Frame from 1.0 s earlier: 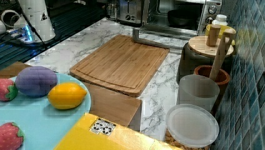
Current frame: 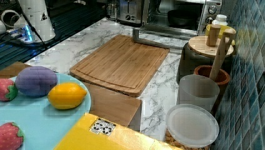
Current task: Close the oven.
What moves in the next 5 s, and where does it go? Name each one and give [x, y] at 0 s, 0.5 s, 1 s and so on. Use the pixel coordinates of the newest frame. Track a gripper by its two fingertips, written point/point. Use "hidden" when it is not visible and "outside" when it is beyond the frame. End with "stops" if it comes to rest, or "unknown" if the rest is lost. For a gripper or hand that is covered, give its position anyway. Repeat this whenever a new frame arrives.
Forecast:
glass toaster oven door: [166, 36] [166, 36] [166, 36] [166, 36] [166, 36] [166, 36] [166, 36] [166, 36] [166, 36] [168, 29] [169, 23]
robot gripper: outside outside [160, 13]/[165, 14] [159, 25]/[164, 26] [159, 44]/[162, 45] [158, 45]/[161, 46] [158, 43]/[161, 44] [157, 41]/[161, 42] [157, 40]/[160, 41] [159, 28]/[162, 29] [161, 16]/[164, 16]

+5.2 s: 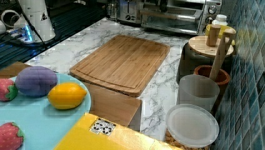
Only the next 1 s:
glass toaster oven door: [170, 20] [173, 15] [173, 15]

